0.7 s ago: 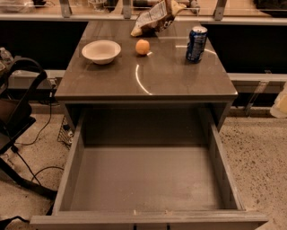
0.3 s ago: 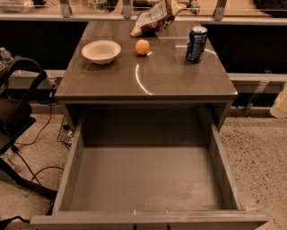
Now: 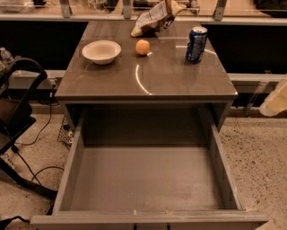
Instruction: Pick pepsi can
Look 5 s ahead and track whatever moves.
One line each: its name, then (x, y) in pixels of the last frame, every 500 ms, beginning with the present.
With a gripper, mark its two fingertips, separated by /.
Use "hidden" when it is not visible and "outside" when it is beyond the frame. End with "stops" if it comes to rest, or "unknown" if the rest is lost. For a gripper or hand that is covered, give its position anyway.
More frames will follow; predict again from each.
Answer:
robot gripper: (262, 111)/(285, 97) (246, 114)/(285, 88) (232, 92)/(276, 69) (230, 73)/(279, 53) (223, 65)/(272, 47) (213, 61)/(258, 43) (200, 53)/(239, 36) (191, 50)/(228, 34) (188, 46)/(215, 35) (188, 43)/(205, 36) (187, 44)/(202, 37)

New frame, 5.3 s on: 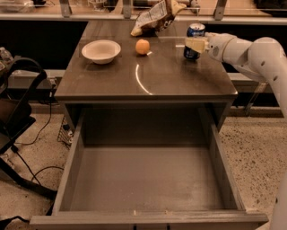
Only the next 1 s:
blue pepsi can: (194, 41) (205, 19) (215, 0)
robot gripper: (186, 42)/(202, 35) (193, 25)/(209, 18) outside

